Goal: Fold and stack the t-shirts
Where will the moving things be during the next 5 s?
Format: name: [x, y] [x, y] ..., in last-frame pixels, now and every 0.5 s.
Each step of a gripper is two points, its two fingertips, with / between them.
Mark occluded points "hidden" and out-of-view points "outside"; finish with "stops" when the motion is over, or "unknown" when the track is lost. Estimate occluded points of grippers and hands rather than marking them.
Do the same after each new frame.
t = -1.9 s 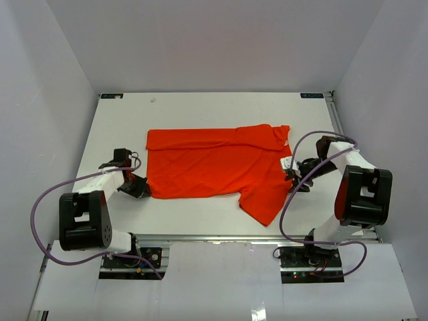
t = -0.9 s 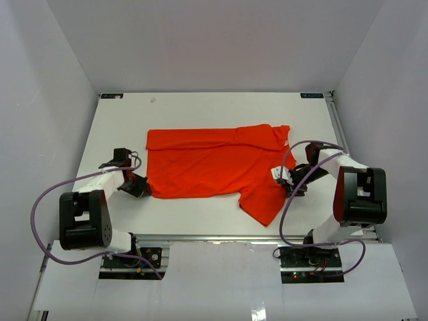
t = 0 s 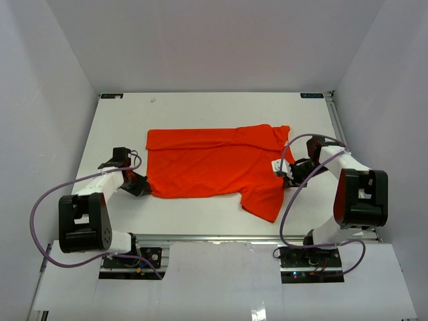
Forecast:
red t-shirt: [223, 165] [224, 159] [224, 150] [223, 144] stops
robot's left gripper: [150, 192]/[150, 192] [145, 171]/[145, 171] [142, 151]/[142, 151] [142, 140]/[142, 140] [143, 139]/[143, 139] [144, 137]/[144, 137] [146, 139]/[146, 139] [147, 141]/[147, 141] [146, 144]/[146, 144] stops
robot's right gripper: [283, 187]/[283, 187] [286, 170]/[286, 170] [289, 152]/[289, 152] [289, 137]/[289, 137] [287, 138]/[287, 138] [282, 133]/[282, 133] [282, 133]/[282, 133] [280, 133]/[280, 133] [278, 125]/[278, 125] [275, 124]/[275, 124] [274, 126]/[274, 126]

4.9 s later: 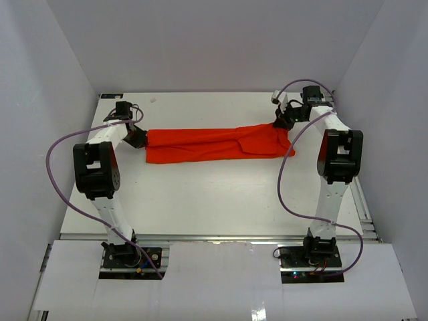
robot's left gripper: [145, 145]/[145, 145] [145, 144]/[145, 144] [139, 142]/[149, 127] [143, 123]/[153, 114] [157, 135]/[168, 126] [158, 140]/[168, 130] [156, 144]/[167, 134] [156, 147]/[166, 136] [156, 148]/[167, 137] [175, 147]/[184, 140] [210, 135]/[215, 131]
robot's right gripper: [273, 125]/[273, 125] [272, 129]/[274, 125] [273, 125]/[278, 119] [269, 121]/[275, 116] [274, 133]/[288, 131] [274, 137]/[289, 138] [270, 136]/[286, 137] [267, 135]/[279, 135] [271, 138]/[272, 138] [272, 127]/[273, 127] [255, 121]/[256, 121]

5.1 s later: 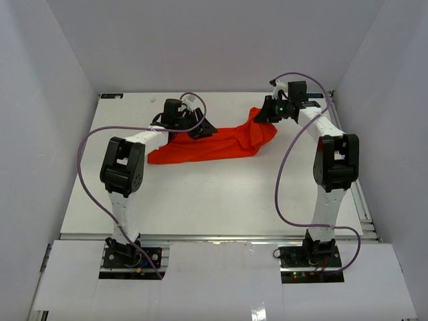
red t-shirt: [213, 141] [209, 141] [207, 141] [204, 141] [201, 141] [197, 143] stops
robot's left gripper: [211, 134]/[217, 131] [222, 134]/[226, 131] [234, 140]/[238, 137] [219, 143]/[228, 138] [190, 139]/[201, 135] [172, 151]/[185, 146] [169, 158]/[182, 152] [168, 158]/[181, 153] [198, 136]/[199, 135] [218, 133]/[219, 133] [212, 134]/[213, 133]
robot's right gripper: [255, 120]/[256, 120] [244, 115]/[245, 115] [241, 116]/[242, 116] [237, 116]/[238, 116] [227, 118]/[228, 118] [220, 127]/[221, 127] [212, 132]/[216, 131] [192, 132]/[202, 129] [229, 126]/[231, 123] [231, 140]/[232, 140] [232, 145]/[234, 145]

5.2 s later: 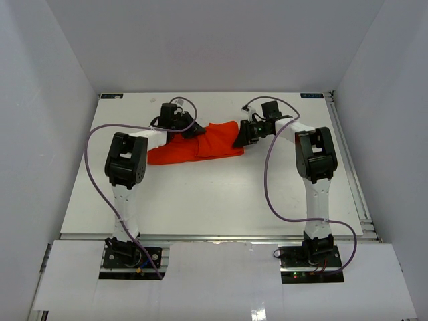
robot's left gripper: [205, 132]/[206, 131] [200, 135]/[201, 134] [200, 126]/[202, 125] [212, 150]/[214, 148] [208, 158]/[209, 156] [202, 159]/[204, 158] [172, 143]/[187, 136] [144, 156]/[161, 148] [141, 150]/[156, 144] [151, 148]/[161, 144] [156, 150]/[156, 150]
robot's right gripper: [233, 146]/[235, 146] [233, 148]/[235, 148] [232, 145]/[234, 144] [227, 121]/[229, 121] [228, 129]/[230, 130] [230, 129]/[232, 130] [236, 119]/[242, 114] [248, 125]/[257, 113] [249, 132]/[258, 120] stops

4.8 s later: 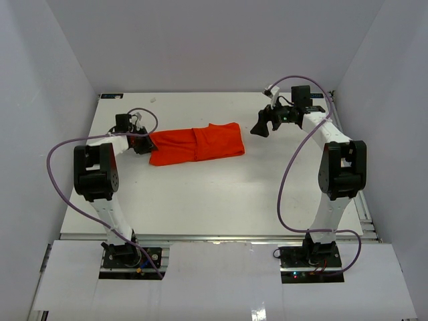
red t-shirt: [197, 144] [199, 142] [206, 141] [216, 141] stops
robot's left gripper: [155, 150]/[157, 149] [156, 145]/[157, 145] [182, 125]/[183, 124] [211, 124]/[211, 124] [220, 128]/[220, 128] [225, 138]/[230, 135] [235, 125]/[244, 117] [206, 123]/[212, 120] [195, 144]/[201, 141] [193, 142]/[199, 139] [192, 146]/[199, 143]
robot's right gripper: [251, 131]/[260, 120] [253, 130]/[263, 119] [255, 130]/[265, 118] [257, 133]/[267, 122] [257, 137]/[267, 126] [257, 140]/[267, 129] [257, 140]/[267, 129] [227, 141]/[229, 132] [222, 146]/[224, 144] [238, 147]/[239, 146] [229, 136]/[230, 134]

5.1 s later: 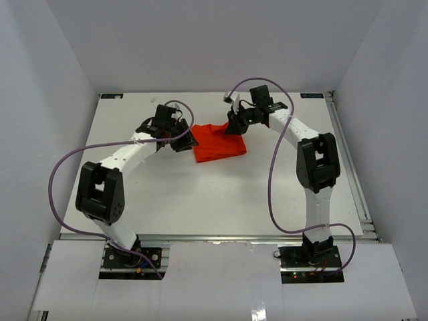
robot's left gripper: [192, 147]/[198, 144] [189, 150]/[195, 147] [188, 151]/[195, 148] [190, 151]/[196, 147] [206, 130]/[212, 127] [213, 138]/[218, 135] [213, 141]/[218, 138] [210, 125]/[216, 122] [206, 124]/[212, 119] [206, 126]/[211, 122] [201, 124]/[206, 119]
robot's right gripper: [224, 134]/[225, 131] [219, 141]/[220, 139] [226, 131]/[227, 129] [231, 128]/[233, 127] [232, 120]/[233, 120] [221, 122]/[223, 123] [224, 127]/[225, 128] [226, 123]/[227, 123] [226, 135]/[227, 135] [229, 144]/[231, 145] [233, 141]/[234, 141]

